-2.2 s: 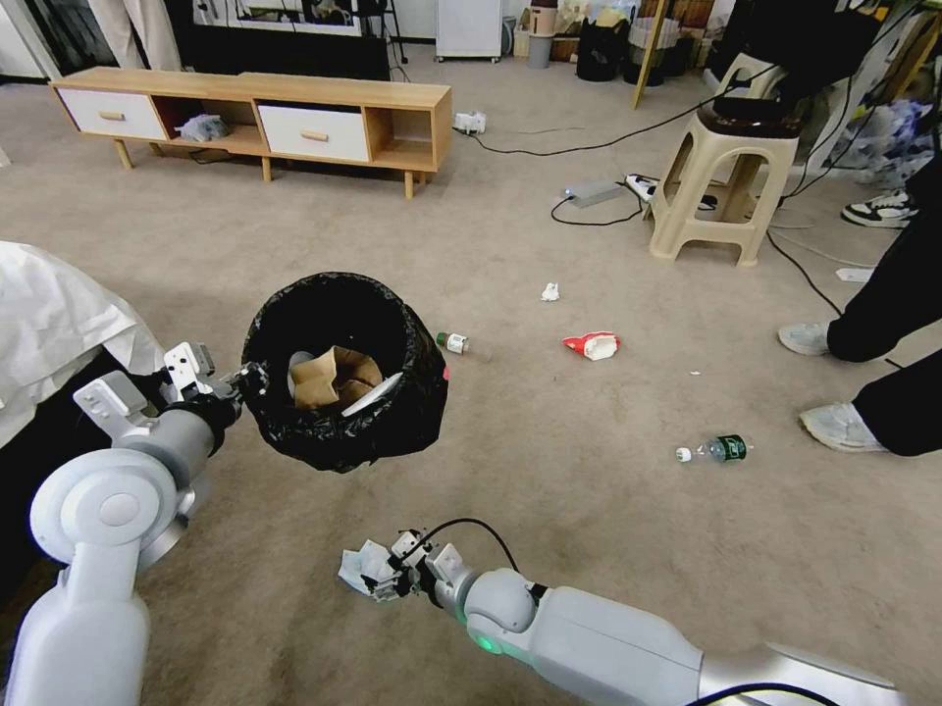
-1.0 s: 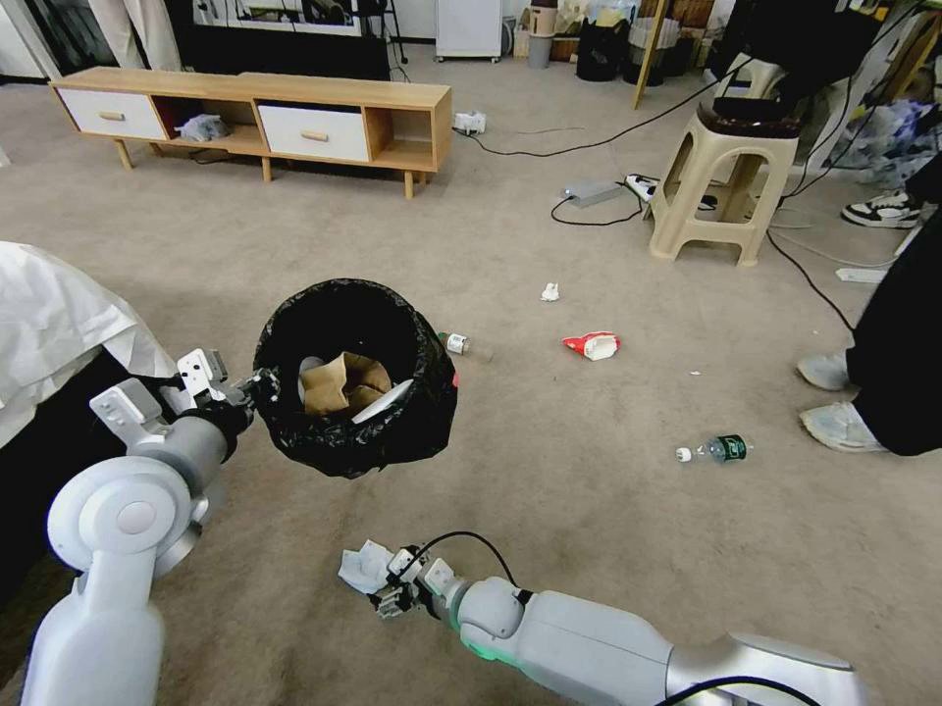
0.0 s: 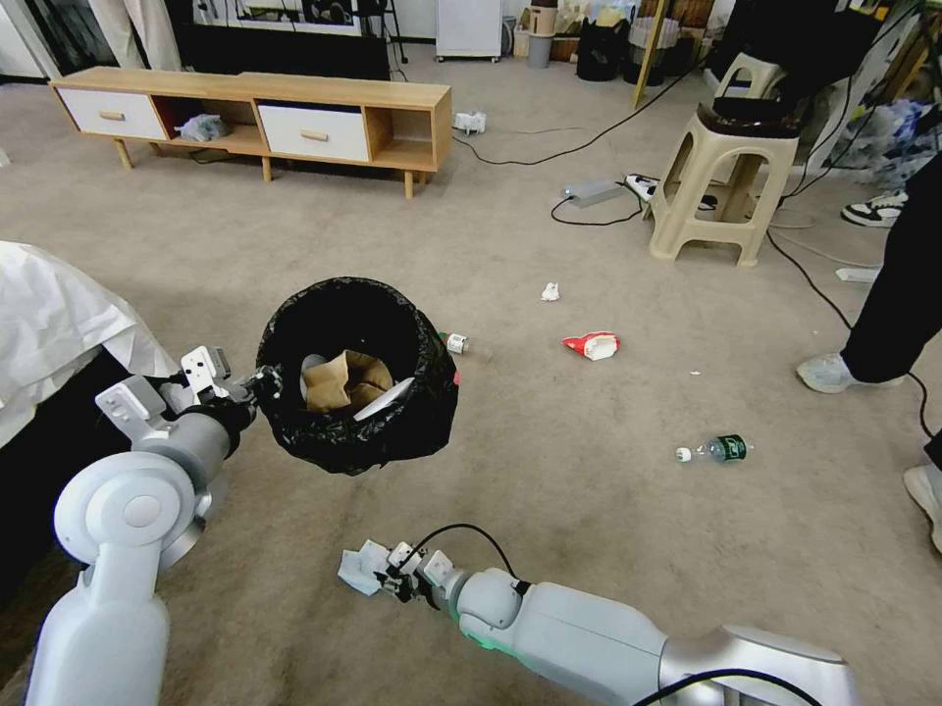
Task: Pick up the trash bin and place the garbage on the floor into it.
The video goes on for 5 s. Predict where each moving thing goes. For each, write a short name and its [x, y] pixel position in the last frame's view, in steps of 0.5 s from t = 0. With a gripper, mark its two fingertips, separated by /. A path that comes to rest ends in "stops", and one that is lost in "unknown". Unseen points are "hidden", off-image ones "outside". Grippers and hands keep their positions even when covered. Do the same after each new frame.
light blue face mask: [367, 568] [367, 568] [367, 568] [367, 568] [367, 568] [367, 567] [367, 564] [367, 553] [429, 510] [489, 470] [535, 434]
robot's right gripper: [393, 552]/[377, 573] [385, 572]/[379, 581] [384, 558]/[362, 591] [392, 554]/[360, 603] [391, 553]/[361, 601] [385, 558]/[366, 590] [374, 572]/[372, 576] [375, 558]/[375, 558] [403, 509]/[402, 509] [492, 482]/[492, 483] [540, 439]/[540, 439]

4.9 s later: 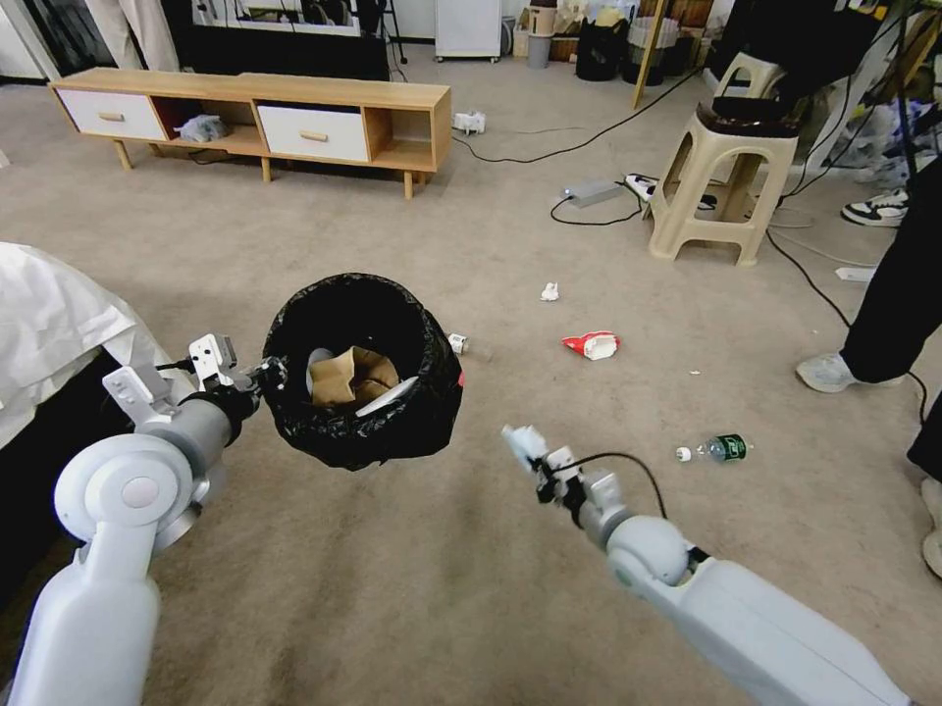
trash bin with black liner: [362, 371] [365, 381] [376, 417] [410, 445] [434, 454] [457, 457] [486, 469] [489, 474] [487, 472] [484, 468] [476, 461]
light blue face mask: [525, 449] [575, 377] [582, 332] [557, 324] [526, 339] [495, 367] [483, 388] [481, 397] [490, 405] [497, 464] [490, 456]
robot's left gripper: [290, 354]/[290, 354] [294, 363]/[295, 362] [306, 396]/[307, 396] [350, 423]/[350, 423] [376, 425]/[377, 425] [397, 426]/[398, 426] [431, 433]/[432, 432] [436, 438]/[436, 438] [432, 433]/[432, 433] [429, 431]/[429, 431] [424, 426]/[425, 426]
robot's right gripper: [531, 453]/[531, 454] [578, 387]/[577, 388] [580, 345]/[580, 345] [559, 343]/[559, 343] [533, 358]/[533, 358] [503, 391]/[503, 392] [494, 414]/[493, 414] [492, 424]/[492, 424] [502, 405]/[495, 413] [514, 390]/[481, 424] [528, 373]/[477, 425]

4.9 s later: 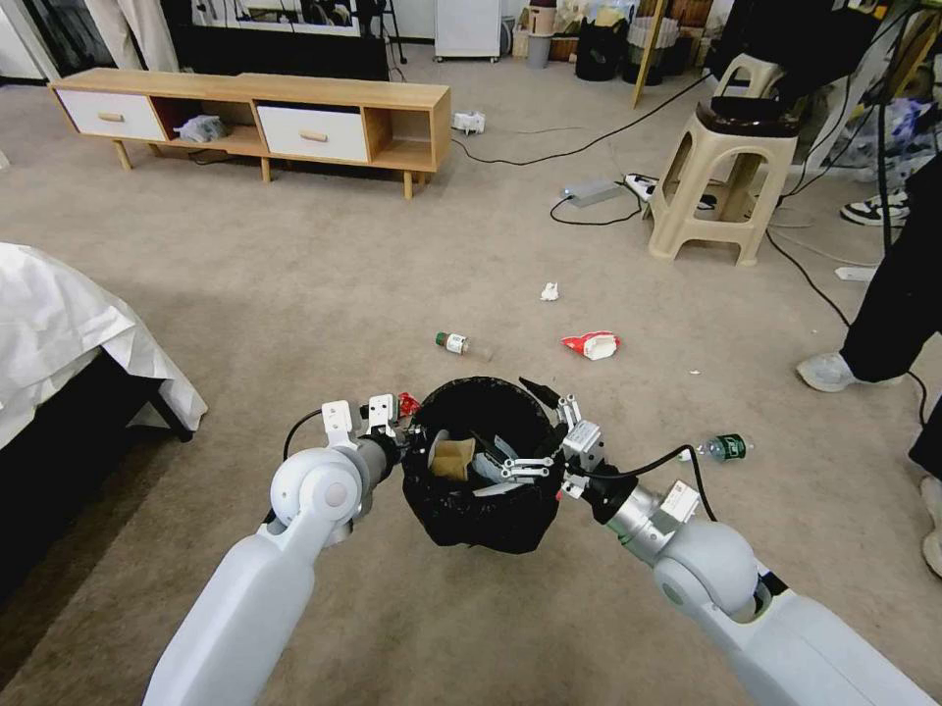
trash bin with black liner: [481, 465] [454, 444] [418, 420] [400, 410] [395, 403] [391, 400] [389, 397] stops
light blue face mask: [495, 460] [470, 441] [436, 418] [419, 407] [415, 402] [412, 397] [412, 395] stops
clear plastic bottle with green label: [715, 450] [715, 450] [715, 450] [715, 450] [715, 450] [696, 440] [686, 436] [672, 430] [665, 428] [666, 430] [675, 453]
robot's left gripper: [426, 427]/[426, 427] [397, 411]/[397, 411] [355, 388]/[356, 388] [337, 383]/[338, 383] [334, 375]/[335, 375] [328, 372]/[328, 372] stops
robot's right gripper: [525, 379]/[476, 431] [597, 326]/[535, 360] [677, 291]/[605, 309] [729, 351]/[655, 348] [733, 361]/[661, 356] [723, 362]/[652, 359] [725, 356]/[654, 351] [726, 355]/[655, 351] [720, 354]/[649, 350] [714, 353]/[644, 348] [720, 346]/[649, 341]

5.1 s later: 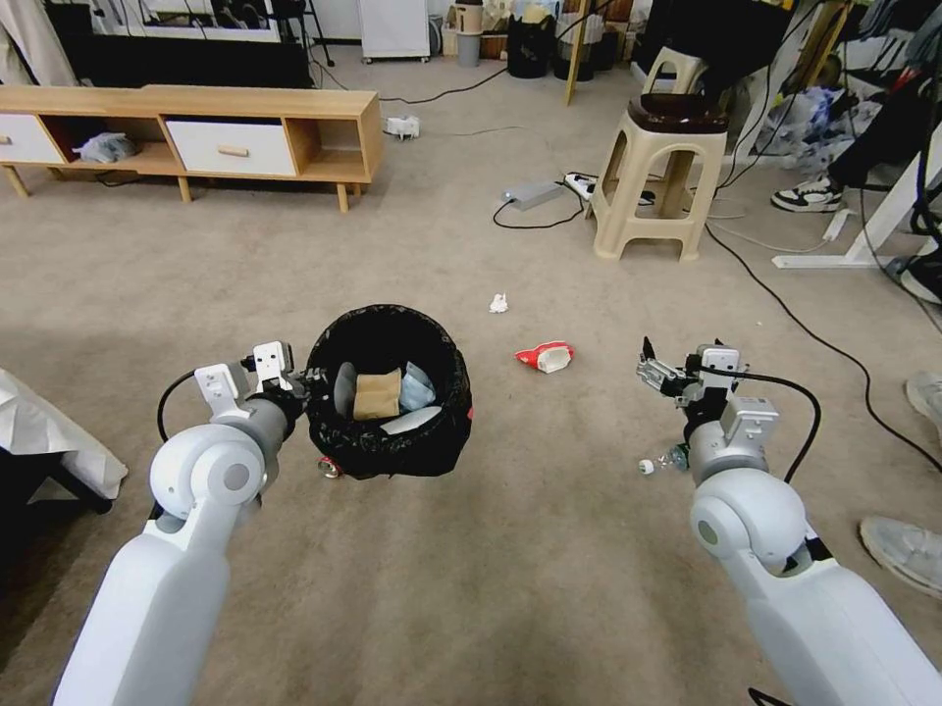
trash bin with black liner: [390, 391] [389, 393] [389, 393] [387, 392] [388, 392] [387, 392] [374, 391] [364, 392] [364, 394] stops
light blue face mask: [417, 388] [417, 391] [418, 391] [417, 389] [417, 391] [415, 390] [403, 389] [393, 389] [391, 391] stops
clear plastic bottle with green label: [677, 459] [676, 456] [695, 500] [732, 582] [737, 594] stops
robot's left gripper: [325, 365]/[325, 365] [325, 367]/[326, 367] [325, 366]/[325, 366] [323, 366]/[324, 365] [324, 366]/[325, 366] [323, 366]/[323, 366] [311, 365]/[311, 365] [299, 366]/[300, 366] [298, 370]/[299, 369] [299, 374]/[300, 374] [298, 378]/[299, 377]
robot's right gripper: [719, 344]/[648, 340] [708, 338]/[639, 334] [708, 337]/[638, 333] [703, 336]/[634, 333] [703, 332]/[634, 329] [711, 336]/[641, 330] [753, 401]/[683, 385] [770, 436]/[704, 407] [775, 491]/[711, 452] [767, 540]/[706, 495] [758, 568]/[698, 520]

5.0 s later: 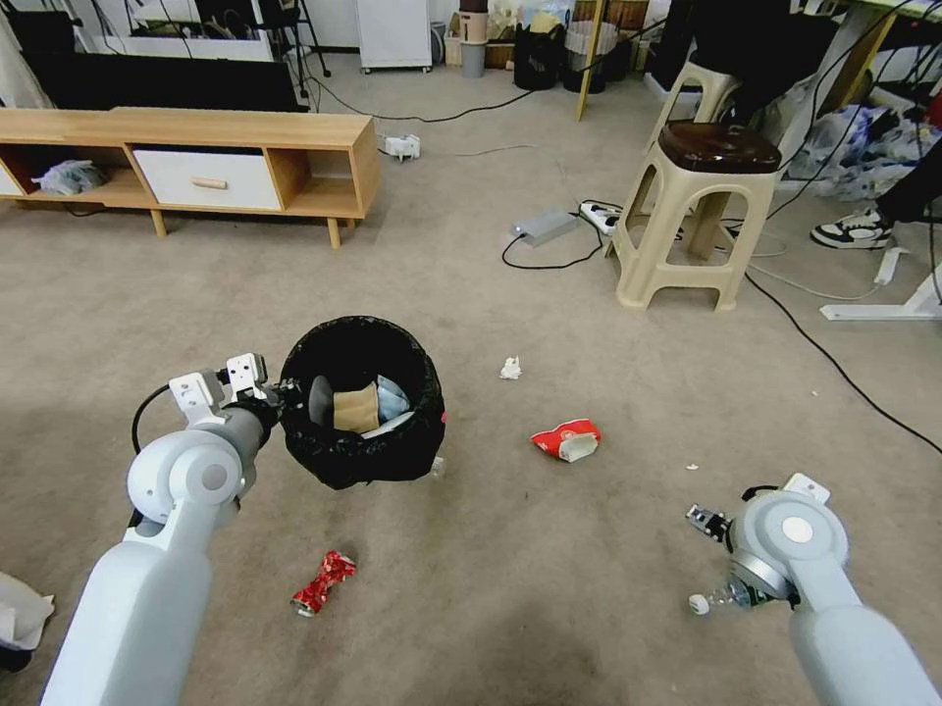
robot's right gripper: [758, 568]/[698, 520] [750, 562]/[694, 516] [746, 552]/[694, 508] [756, 555]/[706, 511] [771, 566]/[720, 521] [777, 582]/[726, 536] [777, 593]/[727, 546] [776, 600]/[727, 554] [767, 611]/[719, 564] [759, 599]/[722, 564] [741, 571]/[729, 560]

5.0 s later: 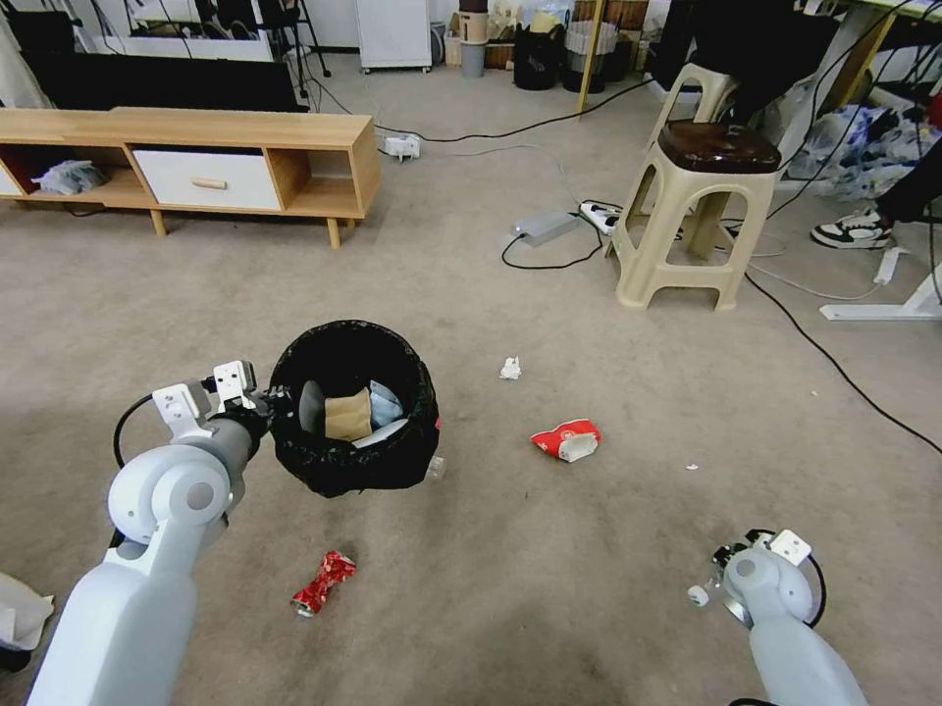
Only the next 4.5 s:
trash bin with black liner: [353, 407] [358, 412] [365, 416] [380, 421] [415, 449] [458, 474] [490, 478] [503, 477] stops
light blue face mask: [384, 404] [388, 408] [394, 411] [409, 417] [443, 446] [484, 472] [515, 477] [525, 477] [527, 474] [532, 471]
clear plastic bottle with green label: [733, 578] [740, 534] [737, 473] [697, 344] [624, 303] [555, 319] [530, 341] [536, 363] [548, 384] [541, 397]
robot's left gripper: [288, 384]/[289, 384] [291, 385]/[292, 385] [300, 389]/[300, 389] [312, 393]/[313, 393] [348, 416]/[348, 416] [397, 433]/[397, 433] [437, 433]/[437, 433] [451, 429]/[451, 429] stops
robot's right gripper: [741, 571]/[729, 560] [741, 556]/[733, 549] [755, 469]/[745, 464] [727, 346]/[716, 344] [634, 302]/[623, 306] [565, 316]/[555, 324] [536, 340]/[526, 349] [544, 362]/[535, 370] [553, 377]/[545, 385] [549, 392]/[541, 399]

